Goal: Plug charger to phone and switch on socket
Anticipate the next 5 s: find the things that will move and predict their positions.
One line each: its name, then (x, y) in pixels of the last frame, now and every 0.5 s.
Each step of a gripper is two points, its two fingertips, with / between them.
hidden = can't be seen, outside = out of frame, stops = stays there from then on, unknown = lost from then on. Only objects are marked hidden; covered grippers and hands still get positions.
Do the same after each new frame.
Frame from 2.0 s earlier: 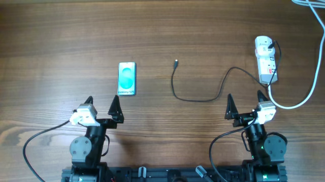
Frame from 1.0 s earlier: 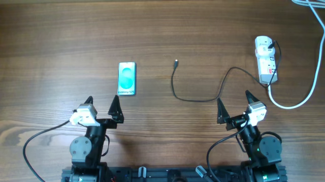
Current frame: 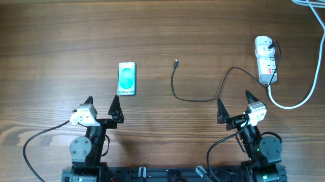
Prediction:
robot's left gripper: (92, 97)/(116, 96) (92, 97)/(116, 96) (92, 97)/(116, 96) (92, 97)/(117, 96) (92, 90)/(117, 90) (97, 69)/(123, 70) (98, 49)/(125, 48) (111, 62)/(134, 63) (117, 69)/(137, 70) (118, 80)/(138, 79) (118, 79)/(137, 78)
robot's right gripper: (219, 99)/(245, 91) (219, 99)/(245, 91) (220, 98)/(246, 91) (219, 98)/(246, 91) (219, 96)/(246, 87) (218, 87)/(246, 76) (206, 77)/(230, 66) (200, 74)/(223, 69) stops

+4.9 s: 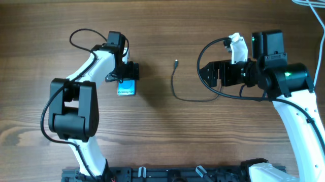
blue Galaxy S25 phone: (127, 79) (126, 79) (128, 78) (128, 78) (128, 79) (129, 80) (130, 82) (130, 82) (132, 82) stops
robot's left gripper: (118, 79)/(137, 78) (118, 80)/(138, 80) (121, 81)/(138, 79) (120, 80)/(140, 76) (121, 78)/(138, 75) (121, 79)/(137, 76) (122, 80)/(138, 78) (122, 80)/(139, 76) (124, 82)/(140, 77) (126, 83)/(142, 77) (127, 79)/(143, 72)

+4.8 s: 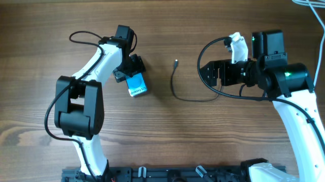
blue Galaxy S25 phone: (133, 80) (131, 79) (130, 80) (130, 81) (130, 81) (130, 81) (131, 81) (133, 76) (139, 65) (147, 60) (149, 59)
robot's left gripper: (126, 79)/(142, 72) (125, 78)/(140, 71) (122, 81)/(138, 73) (121, 82)/(141, 73) (121, 82)/(139, 75) (122, 82)/(138, 77) (124, 83)/(139, 78) (129, 78)/(141, 70) (139, 68)/(145, 56) (146, 67)/(149, 50) (149, 65)/(150, 47)

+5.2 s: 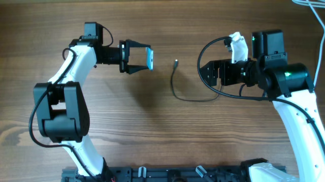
blue Galaxy S25 phone: (149, 59) (149, 59) (148, 59) (149, 63) (149, 65) (149, 65) (149, 65) (150, 66) (173, 56) (199, 40) (222, 51)
robot's left gripper: (149, 65)/(150, 47) (149, 66)/(149, 48) (147, 66)/(149, 49) (147, 72)/(151, 56) (149, 72)/(153, 57) (149, 72)/(153, 57) (149, 72)/(153, 57) (148, 75)/(154, 54) (152, 66)/(159, 44) (167, 53)/(169, 37) (184, 61)/(189, 47)
robot's right gripper: (200, 72)/(223, 68) (200, 72)/(223, 68) (200, 71)/(223, 68) (185, 63)/(205, 61) (156, 66)/(173, 67) (150, 65)/(162, 67) (150, 67)/(156, 68) (153, 69)/(154, 69) (171, 56)/(172, 56) (204, 39)/(204, 39) (232, 56)/(232, 56)

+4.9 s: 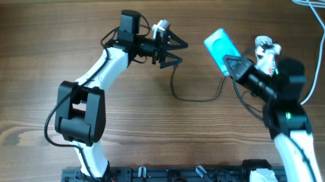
blue Galaxy S25 phone: (224, 52) (215, 46) (207, 41) (195, 41) (189, 43) (188, 41) (186, 39) (170, 42) (137, 45) (120, 42) (120, 42)
robot's left gripper: (183, 60)/(187, 46) (181, 55)/(190, 40) (183, 42)/(190, 26) (185, 41)/(190, 24) (191, 41)/(193, 31) (193, 44)/(195, 39) (194, 40)/(194, 40) (179, 41)/(179, 40) (141, 47)/(141, 47) (122, 40)/(122, 40) (125, 41)/(125, 41)
robot's right gripper: (226, 57)/(227, 58) (205, 51)/(205, 51) (201, 44)/(201, 45) (194, 47)/(194, 47) (189, 48)/(189, 49) (188, 46)/(188, 47) (189, 46)/(189, 46) (188, 46)/(187, 58) (179, 79)/(189, 86) (176, 49)/(187, 51) (173, 55)/(180, 56)

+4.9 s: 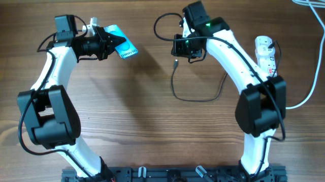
blue Galaxy S25 phone: (120, 41) (121, 42) (121, 42) (121, 43) (121, 43) (121, 43) (121, 43) (121, 43) (122, 43) (133, 43) (146, 41)
black charger cable: (222, 84) (222, 84) (222, 84) (220, 84) (222, 86) (225, 89) (224, 89) (219, 87) (215, 87) (213, 90) (213, 95)
robot's left gripper: (125, 41)/(125, 40) (125, 41)/(125, 41) (125, 41)/(125, 41) (125, 42)/(125, 42) (125, 42)/(125, 42) (125, 42)/(125, 42) (125, 43)/(125, 42) (125, 43)/(125, 42) (128, 41)/(129, 41) (135, 41)/(135, 41) (154, 44)/(154, 44)
robot's right gripper: (173, 53)/(180, 54) (175, 62)/(180, 63) (175, 64)/(179, 65) (174, 66)/(174, 66) (181, 70)/(181, 70) (177, 76)/(179, 76) (176, 77)/(179, 77) (166, 78)/(166, 78) (166, 68)/(166, 68) (163, 82)/(163, 81) (170, 88)/(170, 88)

